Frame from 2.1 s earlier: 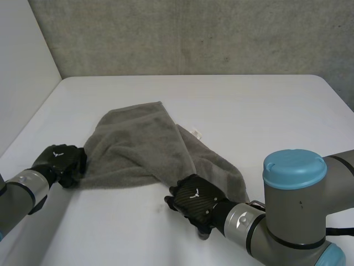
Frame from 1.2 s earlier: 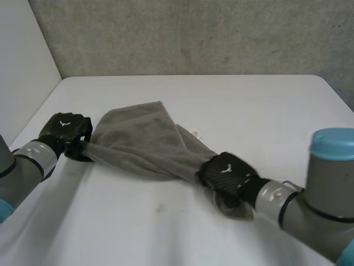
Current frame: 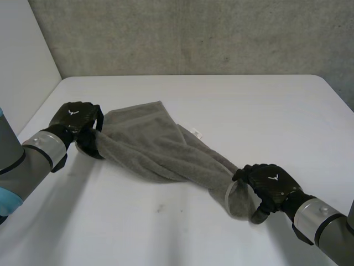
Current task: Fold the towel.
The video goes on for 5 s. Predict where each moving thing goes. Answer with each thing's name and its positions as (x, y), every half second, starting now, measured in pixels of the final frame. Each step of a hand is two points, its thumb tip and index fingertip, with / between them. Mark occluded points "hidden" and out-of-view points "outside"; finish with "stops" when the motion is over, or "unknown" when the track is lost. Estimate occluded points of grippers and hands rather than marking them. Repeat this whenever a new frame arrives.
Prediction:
gray towel: (164, 154) (164, 154) (164, 154) (164, 153) (168, 151) (192, 142) (201, 152) (179, 101) (162, 52) (168, 132) (169, 172)
left hand: (93, 140)/(99, 131) (93, 140)/(98, 132) (93, 141)/(99, 132) (93, 141)/(99, 132) (95, 142)/(101, 133) (101, 149)/(108, 137) (114, 162)/(125, 150) (104, 87)/(112, 76) (97, 60)/(104, 47) (123, 164)/(132, 153) (150, 233)/(163, 217)
right hand: (255, 221)/(234, 178) (257, 219)/(241, 181) (249, 221)/(232, 181) (249, 207)/(236, 179) (257, 185)/(246, 166) (295, 130)/(285, 114) (302, 107)/(294, 95) (279, 71)/(272, 60) (280, 37)/(272, 28) (267, 108)/(257, 96) (277, 138)/(264, 126)

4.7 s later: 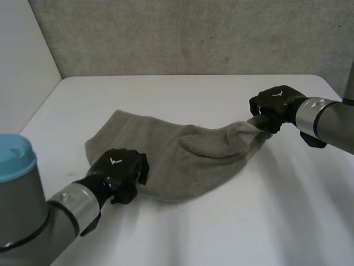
gray towel: (169, 155) (169, 183) (169, 191) (169, 191) (169, 191) (171, 152) (176, 87) (180, 53) (182, 127) (182, 132) (182, 133)
left hand: (132, 196)/(142, 183) (163, 258)/(176, 239) (123, 150)/(137, 100) (127, 154)/(139, 118) (131, 157)/(141, 136) (124, 129)/(133, 115) (111, 81)/(118, 68) (102, 65)/(108, 54) (108, 163)/(116, 145) (98, 169)/(109, 138) (91, 161)/(100, 143)
right hand: (265, 126)/(254, 114) (284, 146)/(271, 134) (279, 146)/(267, 132) (278, 150)/(265, 137) (276, 154)/(263, 141) (275, 126)/(264, 112) (275, 75)/(266, 62) (272, 57)/(264, 45) (262, 148)/(251, 137) (270, 155)/(260, 143) (270, 157)/(259, 145)

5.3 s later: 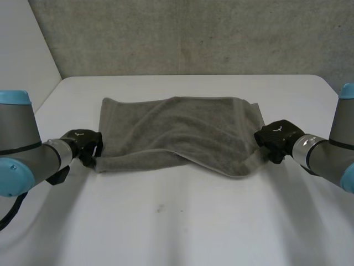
gray towel: (182, 134) (180, 137) (194, 162) (188, 161) (192, 157) (196, 154) (198, 153) (198, 153) (217, 153) (237, 153) (214, 155)
left hand: (91, 163)/(97, 156) (61, 135)/(70, 124) (63, 170)/(74, 158) (91, 151)/(100, 139) (98, 141)/(109, 118) (105, 130)/(118, 98) (105, 141)/(121, 102) (102, 166)/(119, 123) (97, 158)/(113, 113) (92, 150)/(107, 104) (95, 138)/(108, 88)
right hand: (270, 157)/(259, 145) (296, 129)/(285, 116) (331, 157)/(317, 144) (318, 157)/(304, 142) (308, 141)/(296, 118) (299, 125)/(288, 93) (297, 141)/(285, 108) (300, 177)/(285, 149) outside outside outside

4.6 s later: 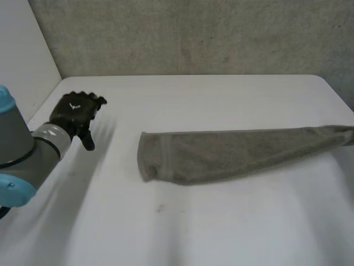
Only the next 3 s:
gray towel: (241, 153) (208, 155) (195, 156) (195, 156) (193, 156) (184, 158) (176, 160)
left hand: (91, 149)/(106, 102) (96, 135)/(109, 85) (115, 144)/(129, 94) (138, 161)/(153, 115) (134, 157)/(147, 108) (123, 135)/(131, 83) (114, 117)/(118, 63)
right hand: outside (137, 177)/(128, 168) (187, 178)/(175, 162) (252, 178)/(238, 156) (239, 170)/(229, 155) (192, 161)/(179, 141) (154, 154)/(139, 130)

